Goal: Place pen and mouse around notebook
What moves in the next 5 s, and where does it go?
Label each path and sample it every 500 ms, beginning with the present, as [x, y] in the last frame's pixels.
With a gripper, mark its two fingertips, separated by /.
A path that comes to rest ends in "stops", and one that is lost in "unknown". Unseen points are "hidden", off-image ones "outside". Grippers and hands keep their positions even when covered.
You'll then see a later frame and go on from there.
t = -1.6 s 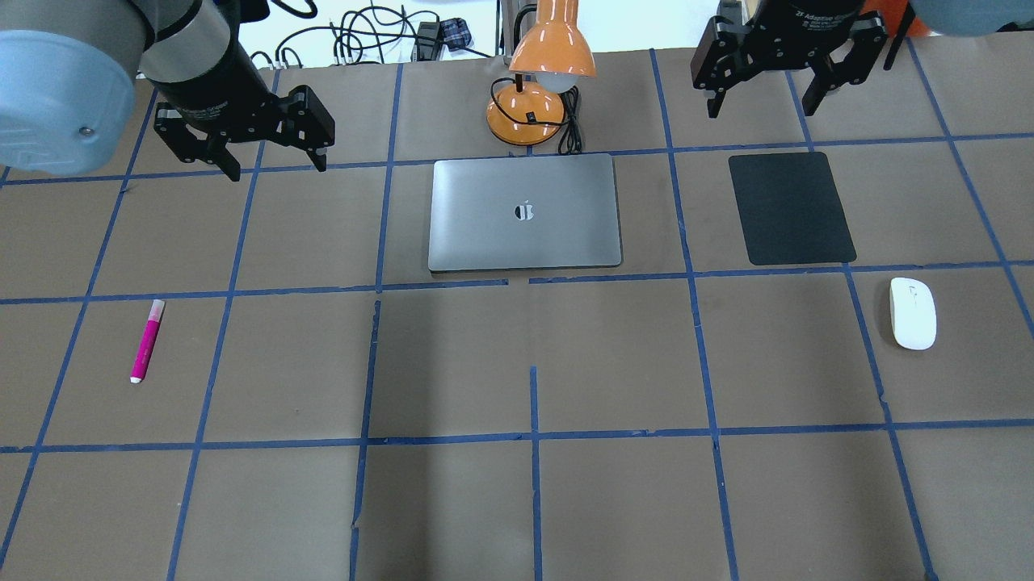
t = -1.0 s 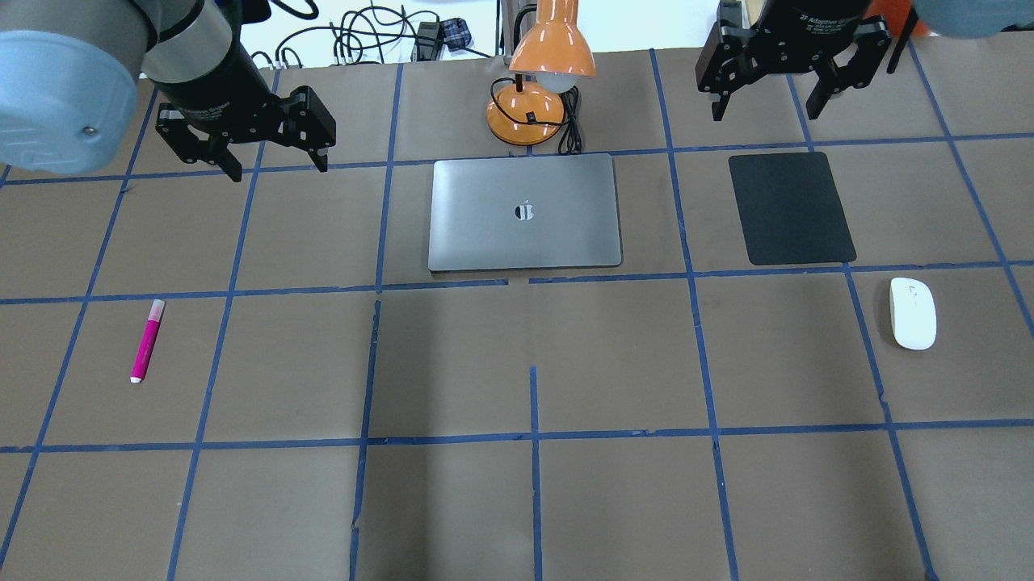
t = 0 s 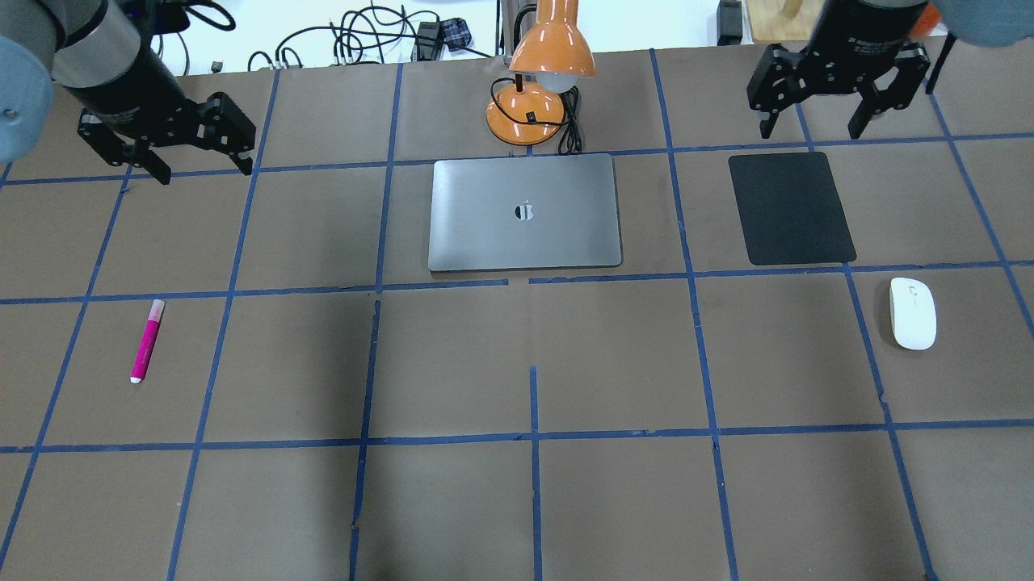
pink marker pen: [147, 341] [147, 341] [147, 341] [148, 341] [148, 341] [175, 331] [231, 310] [286, 290] [439, 254] [518, 307] [523, 319]
white computer mouse: [913, 313] [913, 313] [913, 313] [913, 313] [913, 313] [913, 313] [913, 313] [913, 313] [916, 312] [936, 290] [884, 257]
robot's left gripper: [171, 178]/[246, 169] [125, 218]/[187, 220] [114, 286]/[168, 294] [127, 308]/[178, 314] [153, 319]/[169, 321] [154, 316]/[164, 317] [166, 306]/[176, 304] [271, 276]/[280, 271] [417, 246]/[423, 237] [490, 305]/[493, 296] [497, 333]/[499, 324]
robot's right gripper: [767, 133]/[849, 134] [823, 155]/[898, 158] [848, 181]/[919, 185] [851, 185]/[921, 187] [866, 200]/[933, 203] [872, 230]/[937, 232] [876, 292]/[939, 296] [885, 307]/[948, 308] [889, 303]/[946, 304] [908, 279]/[949, 279] [867, 192]/[907, 191]

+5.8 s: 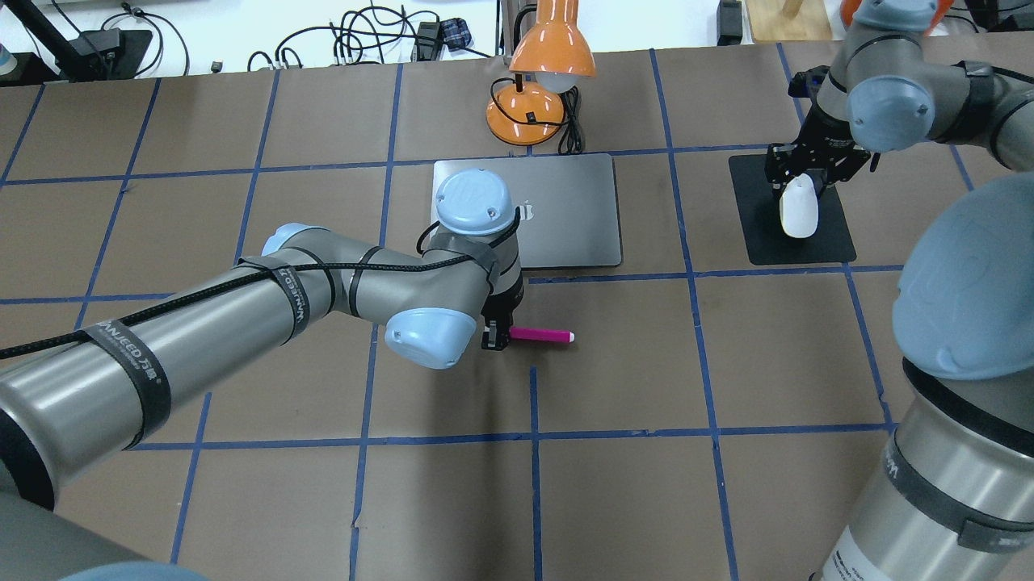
robot's left gripper: [504, 336]/[505, 326] [496, 347]/[504, 299] [462, 315]/[499, 269] [349, 256]/[419, 232] [247, 218]/[329, 212] [222, 206]/[305, 198] [221, 204]/[303, 196] [222, 209]/[304, 202] stops
robot's right gripper: [778, 194]/[813, 194] [767, 190]/[820, 190] [745, 147]/[806, 141] [697, 141]/[771, 135] [702, 149]/[781, 143] [695, 140]/[774, 136] [694, 146]/[774, 145] stops

